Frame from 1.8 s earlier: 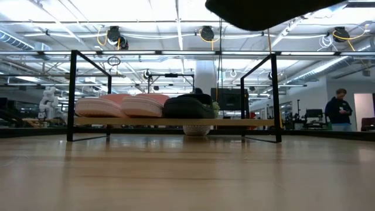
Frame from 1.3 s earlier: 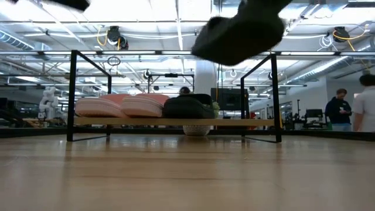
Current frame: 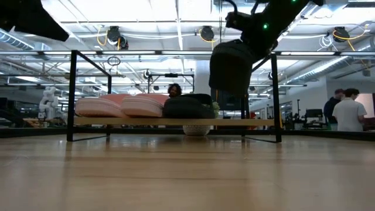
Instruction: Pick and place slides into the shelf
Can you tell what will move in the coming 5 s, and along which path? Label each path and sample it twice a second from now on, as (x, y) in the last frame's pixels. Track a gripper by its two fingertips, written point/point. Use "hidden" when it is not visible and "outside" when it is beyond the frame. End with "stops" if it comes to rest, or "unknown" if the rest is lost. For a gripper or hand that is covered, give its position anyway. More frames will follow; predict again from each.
black slide sandal: (231, 69) (229, 72) (227, 76) (231, 71) (237, 83) (240, 92) (242, 100) (243, 105) (242, 106) (240, 106) (238, 106)
robot's left gripper: (69, 41)/(71, 39) (72, 34)/(74, 32) stops
robot's right gripper: (233, 79)/(233, 79) (235, 97)/(235, 97) (231, 84)/(231, 84) (238, 80)/(238, 80) (241, 94)/(241, 94) (239, 94)/(239, 94) (241, 105)/(241, 105) (238, 107)/(238, 107) (239, 112)/(239, 111) (234, 115)/(235, 110) (233, 114)/(234, 108)

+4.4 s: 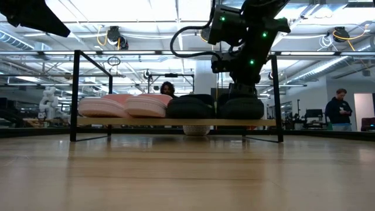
robot's right gripper: (234, 114)/(235, 110) (234, 115)/(235, 109) (234, 113)/(235, 108) (235, 116)/(236, 109) (233, 112)/(234, 105) (232, 112)/(233, 105) (233, 102)/(235, 96) (213, 86)/(215, 83) (207, 93)/(210, 89) (203, 90)/(207, 87) (202, 98)/(206, 94)

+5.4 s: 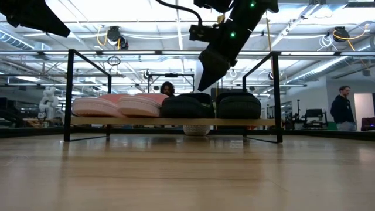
black slide sandal: (187, 107) (187, 107) (187, 107) (187, 107) (187, 107) (187, 107) (189, 107) (190, 107) (191, 107) (196, 106) (196, 106)
robot's right gripper: (202, 98)/(206, 94) (202, 100)/(206, 95) (201, 100)/(206, 95) (199, 105)/(203, 100) (200, 106)/(204, 100) (205, 105)/(207, 101) (205, 105)/(206, 103) (207, 105)/(207, 104) (209, 106)/(209, 105) (211, 104)/(211, 103) (211, 107)/(211, 102)

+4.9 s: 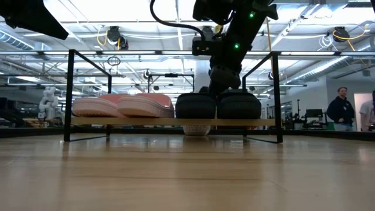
robot's left gripper: (69, 39)/(71, 37) (69, 39)/(71, 37) (71, 8)/(71, 5) outside outside outside outside (61, 5)/outside outside outside (66, 8)/outside
robot's right gripper: (211, 106)/(211, 103) (207, 104)/(209, 98) (218, 10)/(219, 12) outside outside outside outside/(274, 4) (304, 2)/(297, 12) (316, 1)/(306, 12) (308, 14)/(296, 25) (293, 43)/(285, 52)

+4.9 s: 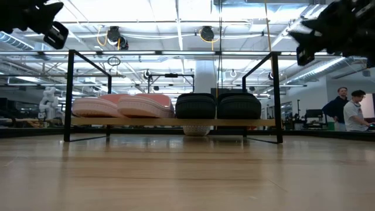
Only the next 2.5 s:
robot's left gripper: (63, 5)/outside (68, 21)/(60, 13) (64, 27)/(54, 21) (57, 30)/(46, 24) stops
robot's right gripper: (303, 30)/(292, 39) (297, 39)/(288, 48) (290, 55)/(283, 62) (291, 67)/(284, 73) stops

